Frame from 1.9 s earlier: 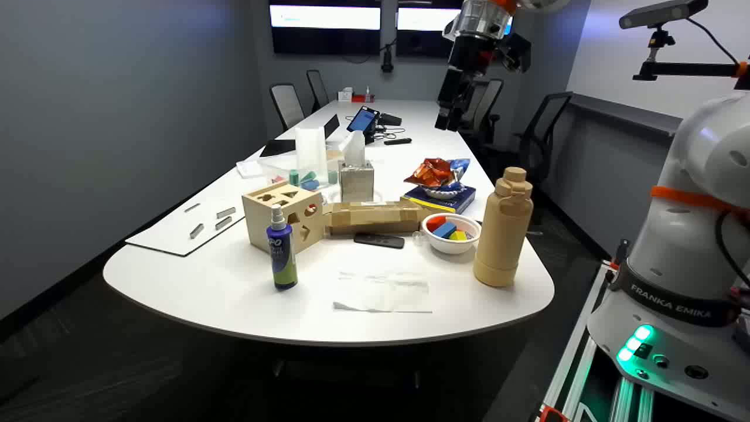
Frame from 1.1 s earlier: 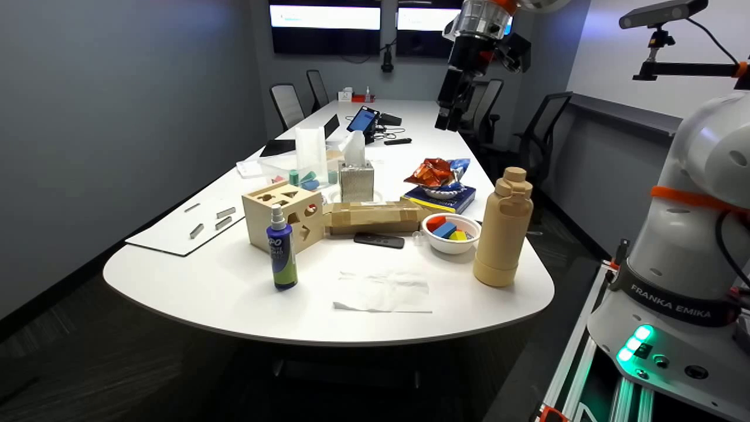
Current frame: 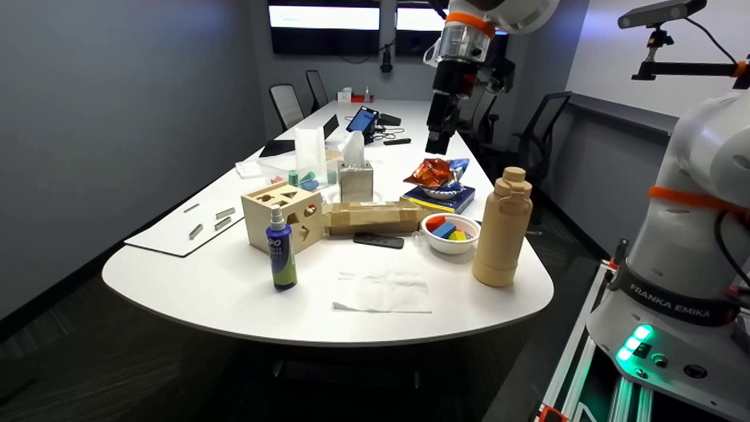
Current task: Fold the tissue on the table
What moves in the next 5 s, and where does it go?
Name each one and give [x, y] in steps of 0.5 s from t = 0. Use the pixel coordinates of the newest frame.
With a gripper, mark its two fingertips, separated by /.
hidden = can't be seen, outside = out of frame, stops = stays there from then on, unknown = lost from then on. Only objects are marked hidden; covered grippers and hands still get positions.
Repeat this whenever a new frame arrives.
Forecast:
gripper: [441, 155]/[432, 154] [406, 199]/[399, 201] [382, 219]/[374, 225] [377, 235]/[369, 243] [375, 245]/[366, 255] [376, 252]/[368, 263] [374, 251]/[366, 264] [373, 252]/[366, 265] [371, 259]/[367, 265] [366, 261]/[365, 263] [362, 255]/[361, 256]

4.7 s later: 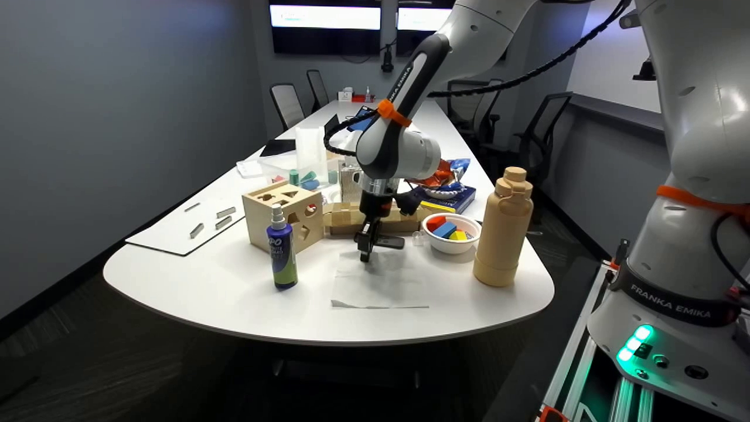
white tissue: [380, 278] [371, 268] [363, 259] [361, 253] [362, 256] [367, 263] [371, 265] [373, 268] [380, 276] [385, 286] [387, 292]
gripper: [365, 261]/[364, 262] [360, 251]/[358, 252] [353, 235]/[352, 237] [353, 226]/[352, 228] [351, 235]/[350, 237] [357, 244]/[355, 247] [364, 245]/[363, 248] [368, 249]/[367, 252] [373, 256]/[371, 259] [386, 263]/[383, 275] [396, 272]/[389, 302]

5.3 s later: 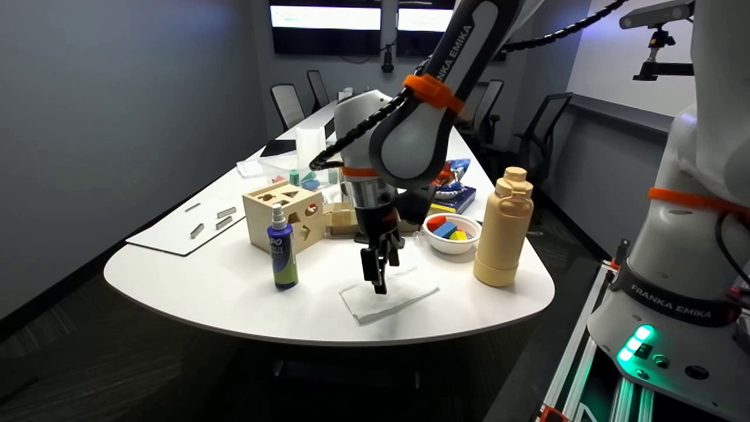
gripper: [393, 266]/[382, 292] [404, 253]/[391, 268] [412, 252]/[404, 265] [410, 260]/[402, 273] [408, 259]/[400, 271] [409, 262]/[401, 273] [406, 269]/[403, 272] [404, 269]/[403, 270] [400, 260]/[400, 261] [396, 251]/[395, 252] [390, 248]/[389, 250]

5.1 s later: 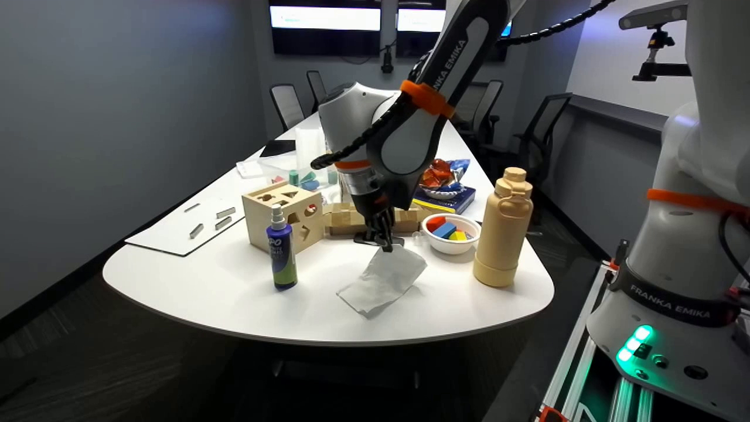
white tissue: [382, 280] [382, 277] [386, 275] [392, 270] [395, 262] [393, 269] [384, 276] [378, 279] [376, 283] [378, 290] [380, 296]
gripper: [389, 248]/[388, 249] [386, 242]/[385, 244] [389, 239]/[388, 241] [395, 234]/[395, 236] [398, 226]/[398, 229] [394, 243]/[394, 245] [379, 254]/[379, 256] [372, 256]/[372, 258] [369, 268]/[368, 270] [362, 277]/[362, 280] [368, 288]/[368, 291]

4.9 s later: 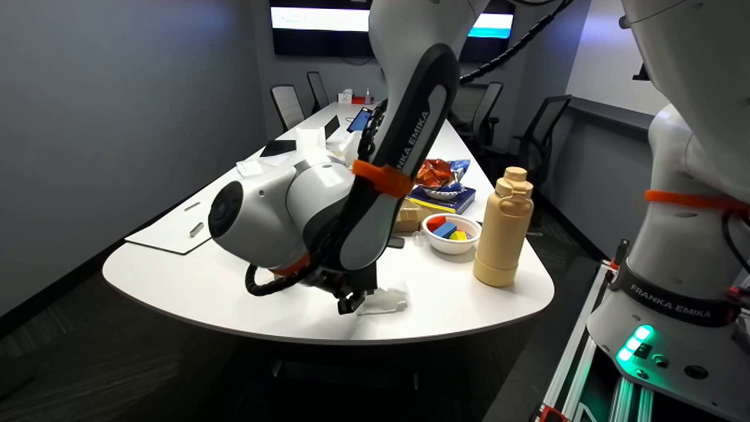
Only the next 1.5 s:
gripper: [368, 287]/[368, 290] [364, 287]/[363, 310] [355, 271]/[349, 307] [360, 249]/[347, 274]

